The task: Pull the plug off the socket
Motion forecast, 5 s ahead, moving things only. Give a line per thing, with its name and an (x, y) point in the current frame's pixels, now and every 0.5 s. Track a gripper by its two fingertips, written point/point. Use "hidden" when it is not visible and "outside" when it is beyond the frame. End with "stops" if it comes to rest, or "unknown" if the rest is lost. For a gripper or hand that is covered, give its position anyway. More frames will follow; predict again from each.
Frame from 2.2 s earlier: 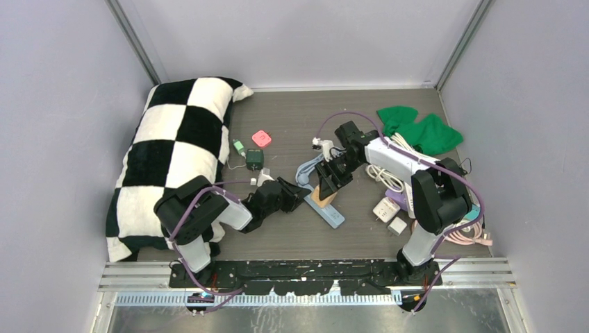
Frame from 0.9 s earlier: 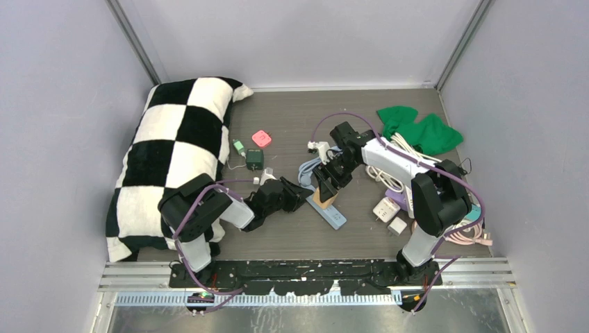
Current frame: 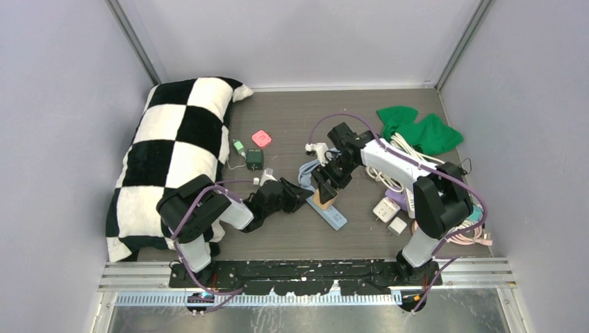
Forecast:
orange cube plug: (325, 197) (328, 195) (325, 197) (324, 195) (322, 192) (330, 184) (331, 179) (327, 181) (322, 183) (322, 184) (311, 183)
robot's left gripper: (308, 197)/(311, 192) (309, 195)/(312, 191) (308, 196)/(310, 192) (308, 197)/(310, 193) (304, 198)/(309, 191) (287, 186)/(302, 182) (275, 171)/(295, 179) (303, 178)/(317, 204) (309, 171)/(323, 196) (315, 178)/(324, 195) (309, 182)/(320, 196)
robot's right gripper: (321, 203)/(330, 193) (325, 199)/(334, 192) (323, 202)/(331, 192) (322, 202)/(329, 194) (324, 197)/(329, 189) (338, 185)/(344, 179) (333, 181)/(337, 179) (329, 178)/(332, 178) (322, 185)/(325, 184) (320, 188)/(323, 188) (320, 191)/(326, 189)

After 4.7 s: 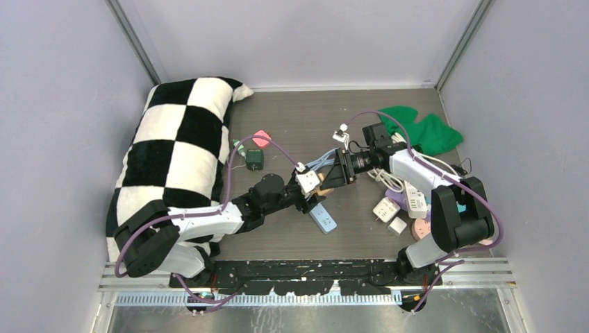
orange cube plug: (322, 184) (305, 182) hidden hidden (239, 182) stops
robot's left gripper: (316, 179)/(325, 195) (300, 183)/(312, 195) (258, 181)/(274, 184) (240, 186)/(256, 185) (232, 187)/(248, 185) (227, 184)/(250, 180) (230, 171)/(257, 167) (234, 155)/(261, 151) (221, 142)/(250, 139) (216, 136)/(246, 134) (215, 134)/(245, 132)
robot's right gripper: (320, 188)/(323, 188) (322, 189)/(328, 187) (325, 188)/(331, 186) (326, 188)/(332, 186) (327, 187)/(333, 185) (327, 188)/(334, 185) (330, 187)/(337, 184) (345, 175)/(356, 169) (380, 131)/(403, 123) (390, 111)/(417, 105) (393, 101)/(419, 99)

